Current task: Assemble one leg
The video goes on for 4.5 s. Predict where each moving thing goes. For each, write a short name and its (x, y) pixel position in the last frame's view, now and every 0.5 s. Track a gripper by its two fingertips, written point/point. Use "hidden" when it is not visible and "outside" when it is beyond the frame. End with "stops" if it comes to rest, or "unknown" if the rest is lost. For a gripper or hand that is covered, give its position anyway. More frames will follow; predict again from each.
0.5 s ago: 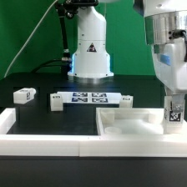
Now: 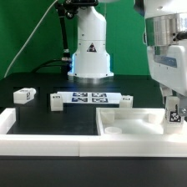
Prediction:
gripper: (169, 107)/(184, 115) (161, 106)/outside (162, 107)/outside (160, 109)/outside (168, 109)/(184, 109) (167, 108)/(183, 110) (170, 107)/(180, 110) (173, 106)/(177, 110) (172, 105)/(180, 112) (165, 105)/outside

